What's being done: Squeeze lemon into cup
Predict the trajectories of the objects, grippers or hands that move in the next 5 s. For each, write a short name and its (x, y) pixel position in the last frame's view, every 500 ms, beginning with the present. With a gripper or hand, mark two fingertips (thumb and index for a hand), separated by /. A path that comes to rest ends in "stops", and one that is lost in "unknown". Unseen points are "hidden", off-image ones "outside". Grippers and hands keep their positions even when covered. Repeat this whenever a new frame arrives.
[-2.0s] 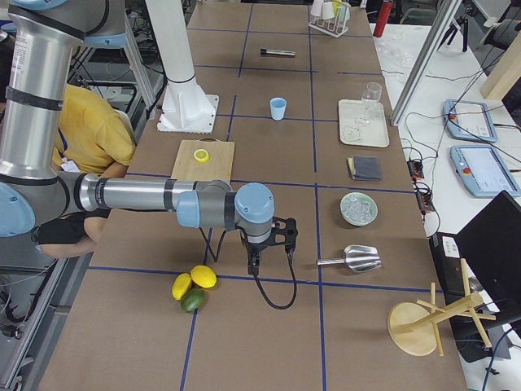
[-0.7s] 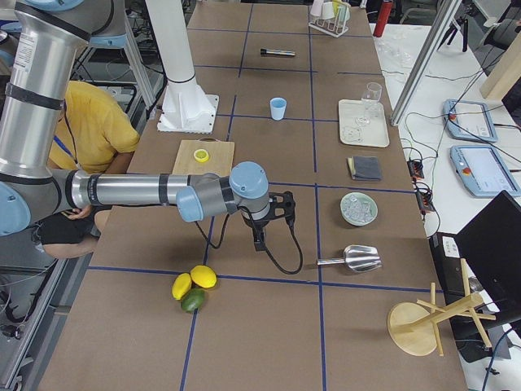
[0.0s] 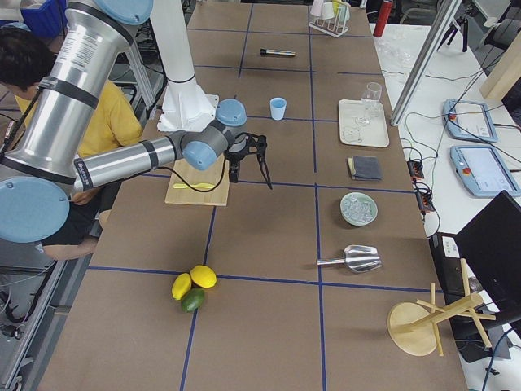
yellow lemon slice: hidden hidden (201, 155) (201, 155) (201, 155) (202, 155) (202, 155) (204, 154) (207, 152) (211, 150) (215, 148)
hand on the left: outside outside (67, 177)/(65, 185) (72, 191)/(70, 198) (74, 196)/(74, 201) stops
robot's right gripper: (238, 161)/(236, 182) (216, 138)/(213, 156) (202, 138)/(198, 154) (202, 142)/(197, 157) (202, 147)/(197, 162) (202, 150)/(198, 164) (203, 151)/(199, 161) (206, 150)/(203, 159) (208, 149)/(205, 154) (210, 146)/(208, 150) (213, 143)/(212, 148)

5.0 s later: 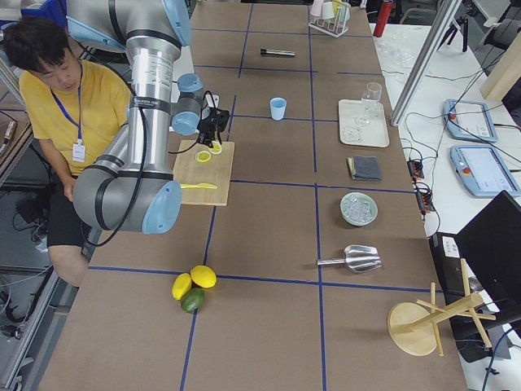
yellow lemon slice: (215, 147) (227, 134) (240, 120) (254, 106) (274, 94) (275, 96) (277, 98) (278, 99) hidden hidden hidden
robot's right gripper: (214, 143)/(212, 147) (222, 137)/(220, 142) (232, 121)/(230, 126) (253, 101)/(251, 105) (274, 88)/(272, 92) (280, 89)/(277, 93) (281, 91)/(279, 95) (277, 95)/(274, 99) (278, 93)/(273, 101) (279, 93)/(274, 102) (280, 93)/(272, 108)

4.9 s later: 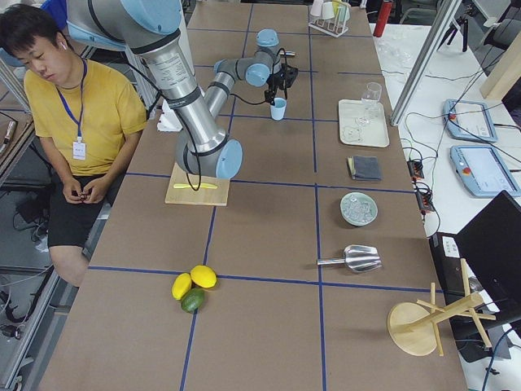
robot's left gripper: outside (291, 9)/(289, 14) (288, 32)/(287, 38) (283, 43)/(282, 50) (283, 46)/(281, 53) (284, 48)/(283, 55) (284, 50)/(283, 56) (283, 52)/(283, 55) (284, 51)/(284, 54) (292, 44)/(291, 46) (295, 49)/(293, 51)
robot's right gripper: (281, 91)/(273, 105) (278, 105)/(272, 122) (278, 123)/(275, 140) (278, 129)/(275, 145) (278, 129)/(275, 146) (278, 130)/(275, 147) (278, 130)/(275, 147) (278, 130)/(275, 147) (278, 129)/(275, 146) (277, 129)/(274, 146) (274, 130)/(271, 147)

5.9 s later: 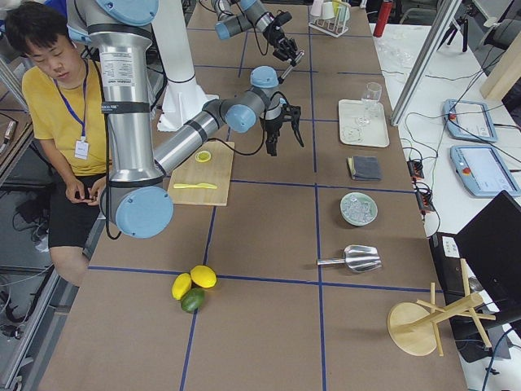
steel muddler with black tip: (291, 67) (290, 71) (288, 76) (286, 81) (283, 88) (283, 85) (283, 83) (283, 80) (287, 76) (291, 71) (292, 64)
robot's left gripper: (297, 63)/(294, 65) (296, 58)/(293, 61) (294, 68)/(291, 71) (290, 76)/(287, 79) (287, 84)/(284, 87) (287, 87)/(284, 90) (287, 87)/(284, 90) (288, 74)/(285, 77) (292, 64)/(288, 67) (295, 64)/(292, 67) (300, 66)/(297, 69)

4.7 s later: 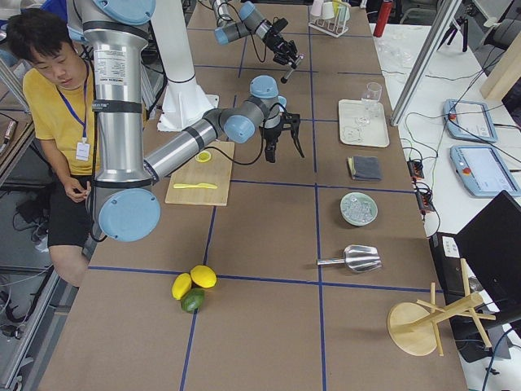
steel muddler with black tip: (292, 68) (291, 61) (290, 53) (286, 50) (283, 48) stops
hand on the left: (85, 191)/(86, 196) (85, 191)/(85, 198) (86, 191)/(85, 199) (83, 190)/(83, 199) (82, 189)/(82, 199) (81, 189)/(81, 199) (81, 190)/(81, 200) (81, 196)/(79, 205) (80, 203)/(78, 212) (81, 210)/(79, 219) (83, 215)/(83, 224)
robot's left gripper: (298, 64)/(295, 68) (300, 62)/(297, 65) (297, 53)/(295, 55) (290, 47)/(290, 50) stops

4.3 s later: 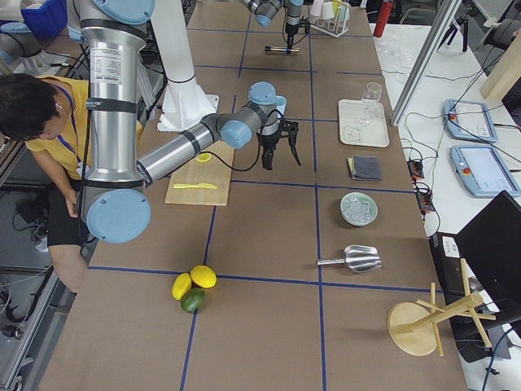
hand on the left: (80, 208)/(77, 217) (82, 213)/(82, 222) (84, 217)/(85, 226) outside outside outside outside outside outside outside outside
hand on the right: outside outside outside outside outside outside outside outside (77, 165)/(72, 170) (83, 167)/(79, 172) (90, 168)/(87, 173)
robot's left gripper: (287, 49)/(287, 51) (287, 49)/(287, 52) (288, 47)/(287, 53) (289, 41)/(288, 49) (293, 18)/(290, 25) outside/(286, 3) outside outside outside outside outside
robot's right gripper: (273, 151)/(269, 169) (273, 150)/(269, 169) (273, 150)/(269, 168) (273, 148)/(270, 167) (275, 160)/(273, 181) (277, 197)/(277, 221) (267, 221)/(268, 249) (263, 227)/(264, 255) stops

